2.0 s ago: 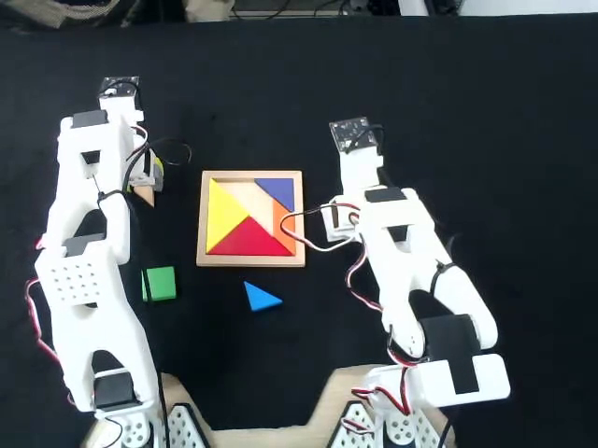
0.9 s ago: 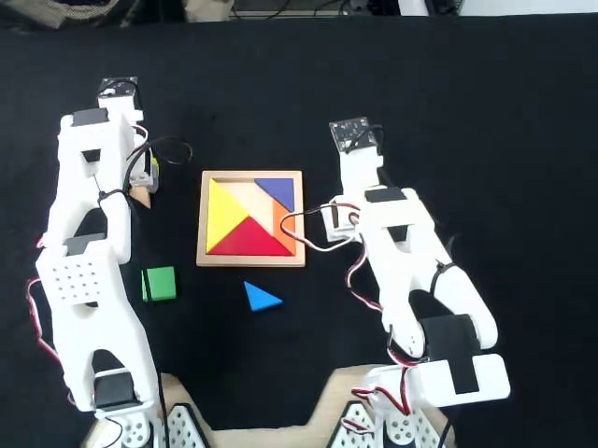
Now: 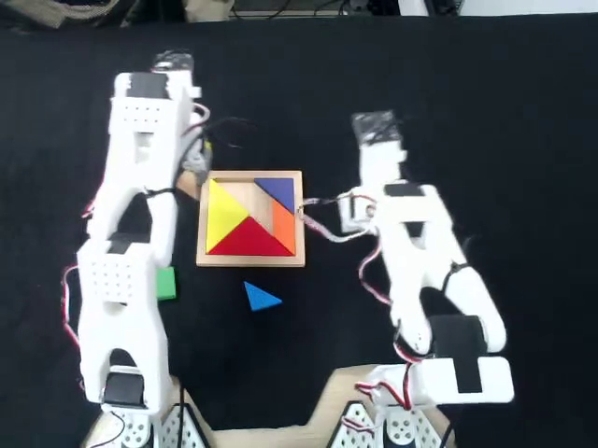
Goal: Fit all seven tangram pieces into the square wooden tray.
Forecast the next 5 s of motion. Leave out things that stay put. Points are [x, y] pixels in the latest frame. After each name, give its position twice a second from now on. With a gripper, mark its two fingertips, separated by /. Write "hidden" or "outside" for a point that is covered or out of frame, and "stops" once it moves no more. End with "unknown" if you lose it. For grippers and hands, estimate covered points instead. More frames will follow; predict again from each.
small tan triangle: [190, 183] [218, 205] [240, 214] [258, 214] [262, 215] stops
left gripper: [185, 178]/[202, 179] [213, 200]/[231, 201] [234, 208]/[252, 211] [251, 208]/[268, 212] [255, 209]/[272, 212] [258, 210]/[276, 213] [258, 206]/[276, 209] [258, 205]/[277, 208] [268, 207]/[288, 210] [263, 187]/[283, 189] [231, 190]/[249, 192]
right gripper: [384, 219]/[374, 220] [401, 213]/[390, 214] [407, 211]/[397, 211] stops

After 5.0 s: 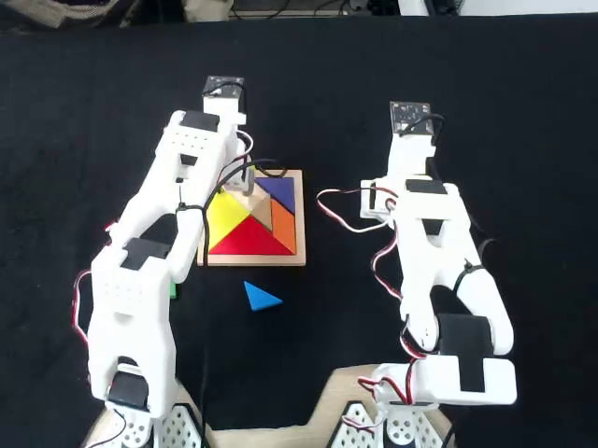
green square: [159, 284] hidden hidden [159, 284] [159, 284] [159, 284] [159, 284] hidden hidden [160, 259] [160, 257]
left gripper: [231, 190]/[249, 192] [247, 197]/[265, 201] [238, 182]/[257, 186] [164, 175]/[189, 176] [122, 226]/[146, 231] [137, 265]/[151, 284] [155, 270]/[158, 302] [159, 264]/[162, 295] [157, 257]/[160, 280] [156, 251]/[157, 264] [155, 246]/[158, 269]
right gripper: [406, 211]/[396, 211] [406, 211]/[396, 211] [406, 211]/[396, 211] [400, 211]/[389, 211] [393, 213]/[383, 214] [392, 215]/[381, 216] [390, 215]/[380, 216] [384, 216]/[374, 218] stops

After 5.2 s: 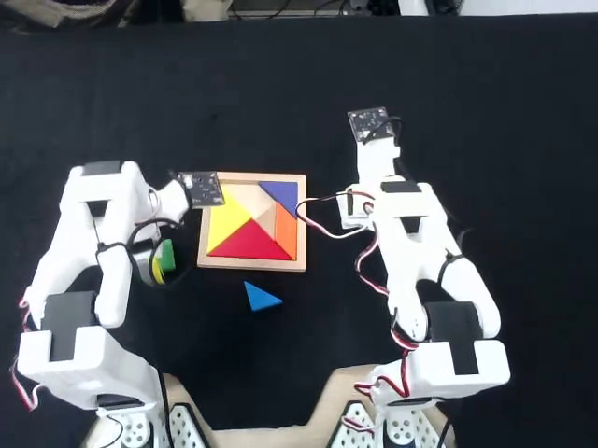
green square: [160, 257] [162, 256] [163, 256] [165, 256] [178, 247] [235, 220] [257, 211] [254, 202] stops
left gripper: [155, 245]/[159, 273] [157, 244]/[163, 271] [160, 244]/[165, 271] [163, 244]/[167, 270] [175, 235]/[182, 259] [224, 209]/[243, 228] [247, 201]/[266, 220] [243, 192]/[262, 212] [242, 190]/[264, 211] [230, 184]/[242, 196] [227, 184]/[236, 193]

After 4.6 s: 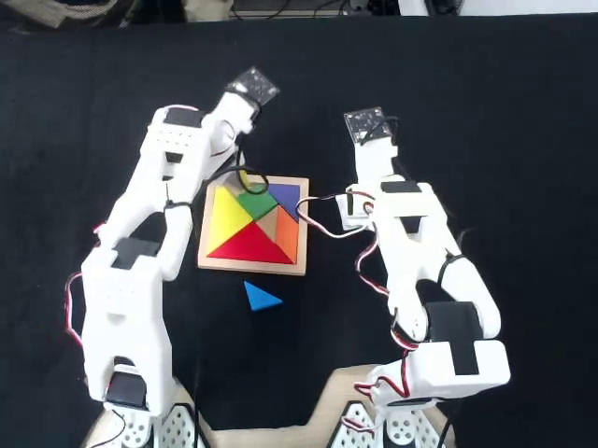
green square: [257, 202] [257, 202] [259, 203] [251, 200] [245, 199] [244, 199] [243, 199] [246, 200] stops
left gripper: [227, 183]/[236, 192] [227, 184]/[236, 193] [230, 181]/[239, 190] [211, 181]/[221, 189] [198, 180]/[207, 189] [206, 182]/[215, 190] [213, 184]/[223, 192] [214, 174]/[225, 182] [202, 170]/[215, 176] [140, 196]/[166, 193] [79, 222]/[117, 209]
right gripper: [383, 217]/[373, 218] [383, 217]/[373, 218] [383, 217]/[373, 218] [383, 217]/[373, 218] [383, 217]/[373, 218] [382, 217]/[371, 219] [381, 217]/[370, 219] [380, 217]/[370, 219] [374, 221]/[364, 224] [345, 239]/[333, 245] [315, 257]/[303, 266]

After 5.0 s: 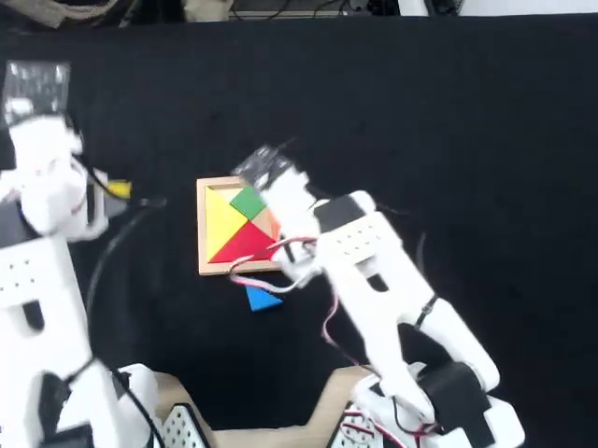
small blue triangle: [260, 298] hidden hidden hidden hidden hidden hidden hidden hidden hidden [227, 189]
left gripper: [79, 222]/[117, 209] [101, 310]/[128, 297] [107, 319]/[135, 308] stops
right gripper: [315, 257]/[303, 266] [272, 284]/[257, 300] [264, 290]/[251, 307] [264, 290]/[252, 306] [264, 290]/[254, 304] [261, 269]/[253, 283] [252, 215]/[250, 231] [233, 186]/[232, 202] [229, 183]/[228, 198] [229, 176]/[227, 190] [229, 167]/[225, 181]

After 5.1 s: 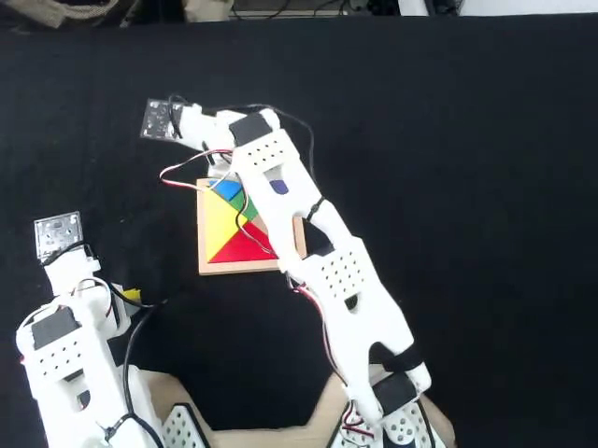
left gripper: [107, 319]/[135, 308] [107, 319]/[135, 308] [107, 319]/[135, 308] [137, 291]/[171, 281] [157, 262]/[193, 253] [142, 227]/[158, 224] [166, 213]/[177, 212] [189, 206]/[199, 206] [195, 205]/[205, 205] [183, 203]/[194, 203] [151, 199]/[164, 199]
right gripper: [229, 165]/[225, 179] [229, 175]/[225, 189] [249, 149]/[244, 162] [314, 153]/[304, 162] [365, 162]/[352, 168] [366, 193]/[354, 198] [366, 202]/[354, 207] [366, 203]/[354, 208] [366, 203]/[354, 208] [376, 201]/[363, 205] [401, 194]/[386, 197]

